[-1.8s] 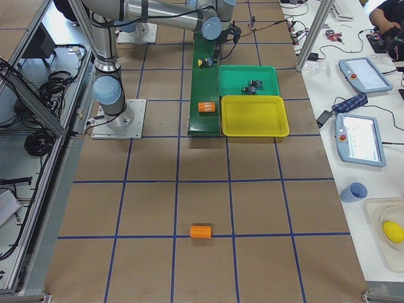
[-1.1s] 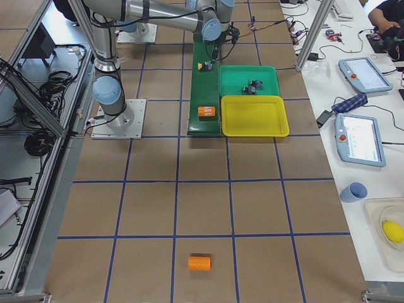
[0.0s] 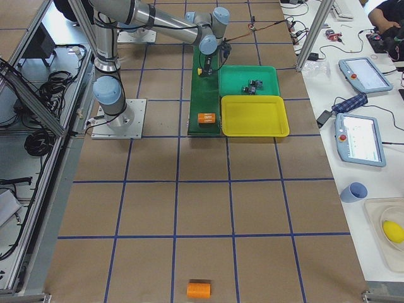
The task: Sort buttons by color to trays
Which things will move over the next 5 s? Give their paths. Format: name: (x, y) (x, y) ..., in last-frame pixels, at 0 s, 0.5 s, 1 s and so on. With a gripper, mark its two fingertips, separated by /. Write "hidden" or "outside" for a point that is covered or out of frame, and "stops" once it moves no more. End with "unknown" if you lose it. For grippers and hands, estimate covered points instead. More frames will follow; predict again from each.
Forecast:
yellow push button: (205, 72) (217, 75) (229, 79) (241, 84) (251, 94) (257, 101) (257, 104) stops
orange cylinder with white print: (206, 118) (206, 119) (206, 119) (206, 119) (206, 116) (206, 113) (205, 107) (205, 102) (205, 98) (205, 95) (205, 91)
plain orange cylinder: (199, 290) (199, 280) (199, 270) (199, 262) stops
robot's right gripper: (206, 67)/(205, 74) (208, 69)/(208, 73) (224, 71)/(224, 75) (243, 80)/(243, 85) (257, 93)/(257, 97) (258, 102)/(258, 107) (256, 92)/(256, 104) (240, 71)/(239, 83) (230, 60)/(227, 72) (215, 59)/(212, 70) (208, 62)/(206, 72)

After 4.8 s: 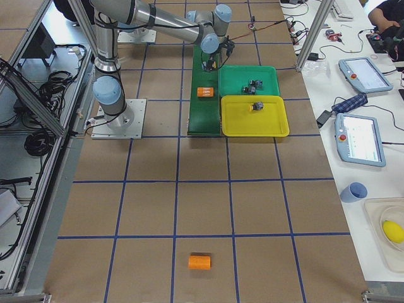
yellow push button: (209, 66) (211, 65) (213, 65) (228, 73) (245, 84) (250, 98) (254, 111) (255, 116) stops
orange cylinder with white print: (205, 92) (205, 90) (205, 88) (205, 87) (205, 87) (205, 87) (205, 89) (205, 91) (205, 95) (205, 98) (205, 101)
robot's right gripper: (210, 62)/(207, 72) (207, 65)/(204, 75) (209, 67)/(208, 72) (224, 65)/(222, 69) (243, 85)/(242, 90) (254, 102)/(254, 108) (255, 103)/(254, 113) (244, 80)/(242, 93) (220, 52)/(217, 64) (205, 41)/(203, 53) (204, 41)/(201, 53)

